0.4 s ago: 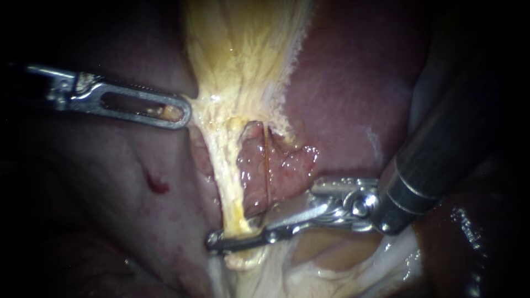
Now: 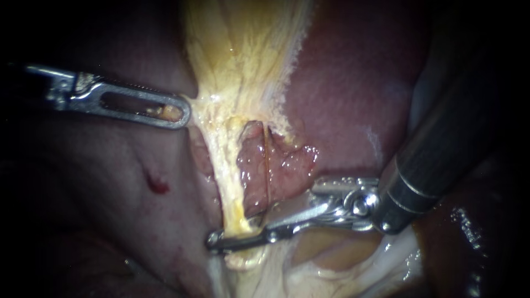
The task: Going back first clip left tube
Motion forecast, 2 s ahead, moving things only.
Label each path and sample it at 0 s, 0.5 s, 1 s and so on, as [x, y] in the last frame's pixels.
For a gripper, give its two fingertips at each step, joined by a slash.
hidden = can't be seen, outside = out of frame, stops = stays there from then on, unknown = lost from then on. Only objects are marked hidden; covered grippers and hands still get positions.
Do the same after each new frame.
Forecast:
white surgical clip: [234, 236] [236, 218] [235, 213] stops
right gripper: [208, 246]/[210, 235] [207, 248]/[214, 208] [231, 225]/[235, 184] [295, 207]/[290, 160] [312, 195]/[308, 146]

